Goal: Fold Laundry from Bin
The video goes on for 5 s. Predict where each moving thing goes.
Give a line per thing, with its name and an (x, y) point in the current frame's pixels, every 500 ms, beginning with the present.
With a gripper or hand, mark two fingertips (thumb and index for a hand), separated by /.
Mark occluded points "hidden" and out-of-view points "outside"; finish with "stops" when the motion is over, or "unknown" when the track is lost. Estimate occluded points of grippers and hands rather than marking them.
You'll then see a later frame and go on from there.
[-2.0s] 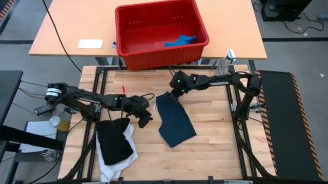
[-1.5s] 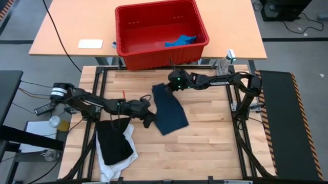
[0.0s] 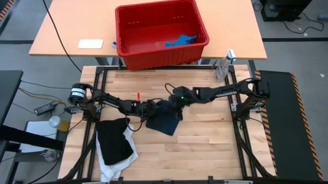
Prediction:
robot's left gripper: (156, 114)/(159, 118) (156, 115)/(159, 119) (156, 115)/(158, 119) (151, 119)/(152, 124) (151, 124)/(152, 129) (148, 124)/(149, 129) (149, 124)/(150, 129) (149, 124)/(150, 129) (148, 123)/(149, 128) (147, 123)/(148, 128) (160, 117)/(161, 123)
robot's right gripper: (167, 109)/(167, 108) (167, 121)/(167, 120) (169, 120)/(169, 120) (171, 119)/(171, 118) (167, 117)/(168, 117) (164, 117)/(164, 117) (161, 125)/(161, 124) (163, 132)/(163, 128) (168, 129)/(169, 121) (165, 120)/(166, 113) (166, 119)/(168, 113)

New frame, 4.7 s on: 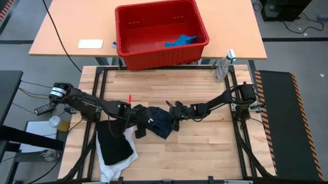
navy blue garment: (160, 122) (160, 122) (160, 122) (160, 122) (161, 122) (161, 122) (161, 123) (162, 124) (163, 127) (164, 129) (158, 128)
robot's left gripper: (148, 122)/(148, 128) (160, 119)/(161, 124) (150, 126)/(150, 131) (153, 118)/(155, 123) (155, 120)/(157, 124) (153, 128)/(154, 133) (157, 125)/(159, 130) (156, 126)/(157, 131) (152, 117)/(153, 122) (160, 113)/(158, 120) (161, 119)/(159, 124)
robot's right gripper: (166, 120)/(168, 114) (166, 119)/(168, 113) (167, 118)/(169, 112) (165, 116)/(167, 110) (172, 113)/(175, 109) (168, 119)/(174, 113) (168, 124)/(172, 118) (169, 123)/(169, 123) (170, 127)/(170, 127) stops

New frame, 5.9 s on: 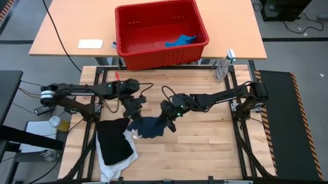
navy blue garment: (148, 127) (134, 142) (115, 145) (113, 141) (114, 137) (114, 137) (112, 133) stops
robot's left gripper: (144, 124)/(144, 125) (128, 137)/(128, 137) (106, 141)/(106, 141) (98, 138)/(97, 138) (108, 124)/(108, 125) (107, 120)/(107, 128) (105, 127)/(106, 133) (106, 135)/(108, 141) (109, 133)/(112, 139) (112, 141)/(115, 147) (109, 143)/(115, 148)
robot's right gripper: (155, 123)/(154, 122) (140, 136)/(140, 135) (120, 144)/(120, 143) (116, 141)/(116, 140) (123, 135)/(124, 133) (122, 142)/(123, 141) (113, 130)/(114, 130) (113, 123)/(114, 124) stops

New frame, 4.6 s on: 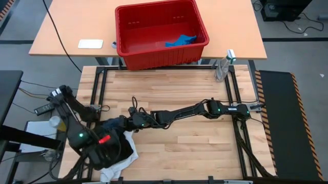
navy blue garment: (111, 131) (111, 131) (111, 130) (112, 135) (116, 142) (116, 143) (117, 143) (118, 143) (117, 146) (116, 146) (111, 142)
robot's left gripper: (111, 144)/(114, 150) (109, 141)/(115, 147) (110, 135)/(118, 142) (107, 143)/(110, 152) (106, 124)/(108, 132) (112, 121)/(112, 128) (123, 127)/(120, 134) (128, 126)/(124, 132) (116, 138)/(112, 141) (110, 141)/(110, 141) (104, 138)/(103, 138)
robot's right gripper: (114, 124)/(115, 125) (114, 126)/(115, 126) (112, 125)/(112, 125) (116, 136)/(116, 136) (124, 147)/(124, 146) (123, 146)/(123, 145) (126, 145)/(126, 144) (127, 146)/(127, 145) (127, 146)/(127, 145) (126, 144)/(126, 143) (122, 140)/(122, 139)

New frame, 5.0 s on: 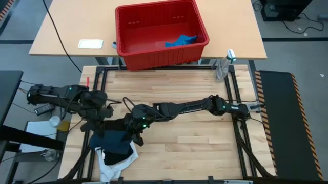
navy blue garment: (111, 142) (115, 154) (114, 149) (113, 140) (113, 140) (113, 137) stops
robot's left gripper: (104, 138)/(103, 138) (105, 150)/(105, 151) (104, 148)/(104, 148) (104, 134)/(104, 134) (104, 132)/(105, 134) (101, 123)/(103, 129) (112, 135)/(112, 142) (118, 102)/(120, 108) (128, 75)/(131, 79) (122, 58)/(127, 61) (123, 58)/(128, 61)
robot's right gripper: (122, 140)/(122, 139) (126, 154)/(126, 154) (123, 146)/(123, 145) (121, 129)/(121, 128) (122, 128)/(122, 125) (122, 124)/(124, 118) (134, 124)/(135, 117) (139, 89)/(143, 82) (178, 52)/(182, 45) (193, 41)/(197, 35) (192, 56)/(194, 51)

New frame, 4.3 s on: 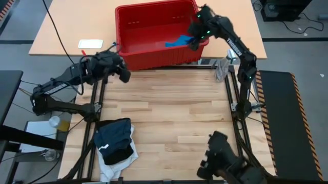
bright blue garment: (182, 44) (182, 48) (183, 51) (183, 54) (183, 54) (181, 54) (173, 50) (164, 47) (159, 56) (170, 87) (174, 92)
red plastic bin: (161, 34) (161, 37) (161, 39) (161, 41) (161, 41) (162, 41) (162, 42) (163, 42) (164, 42) (164, 42) (165, 37)
human hand: outside outside outside (200, 170)/(212, 162) (192, 162)/(206, 154) (196, 168)/(208, 159) (200, 173)/(212, 165) (203, 177)/(215, 170) (206, 181)/(218, 175) outside outside
robot's right gripper: (189, 44)/(192, 37) (194, 46)/(197, 40) (189, 64)/(190, 59) (181, 46)/(185, 43) (176, 45)/(180, 41) (180, 61)/(185, 58) (186, 65)/(186, 64) (177, 29)/(177, 28) (166, 39)/(166, 38) (169, 80)/(169, 78) (175, 80)/(175, 75)

